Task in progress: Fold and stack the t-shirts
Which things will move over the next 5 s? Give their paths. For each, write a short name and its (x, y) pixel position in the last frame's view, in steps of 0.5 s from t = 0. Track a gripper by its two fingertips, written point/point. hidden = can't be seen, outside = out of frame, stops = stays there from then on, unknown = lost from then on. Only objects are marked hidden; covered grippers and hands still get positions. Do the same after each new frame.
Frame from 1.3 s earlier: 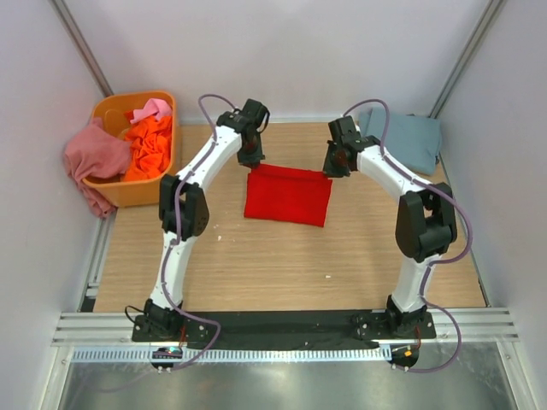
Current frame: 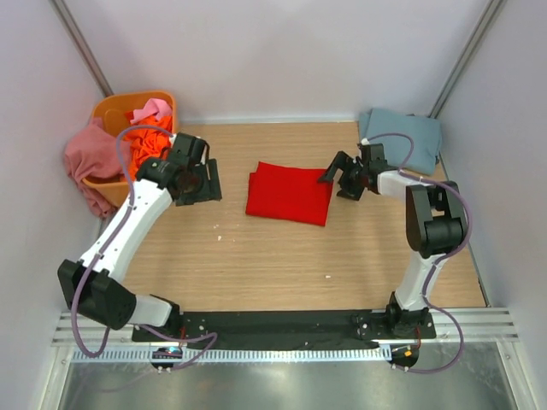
red t-shirt: (289, 193) (286, 194) (300, 171) (325, 149) (361, 134) (376, 122) (392, 120) (396, 135) stops
robot's left gripper: (196, 202)/(218, 198) (186, 231)/(209, 227) (177, 230)/(200, 224) stops
robot's right gripper: (319, 182)/(337, 194) (318, 190)/(321, 193) (319, 160)/(319, 160) (346, 122)/(346, 122) (376, 112)/(376, 112) (390, 99)/(390, 99) (412, 97)/(412, 98) (424, 119)/(433, 133) (432, 129)/(446, 145) (428, 118)/(431, 124) (424, 136)/(428, 142)

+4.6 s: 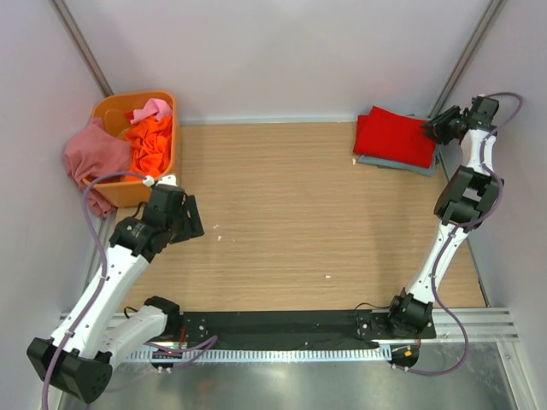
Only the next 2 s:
robot's left gripper: (177, 233)/(200, 227) (178, 233)/(201, 228) (178, 233)/(201, 228) (177, 232)/(200, 227) (166, 225)/(192, 218)
robot's right gripper: (421, 127)/(424, 132) (426, 139)/(431, 145) (443, 148)/(454, 157) (407, 124)/(428, 136) (370, 209)/(390, 220)

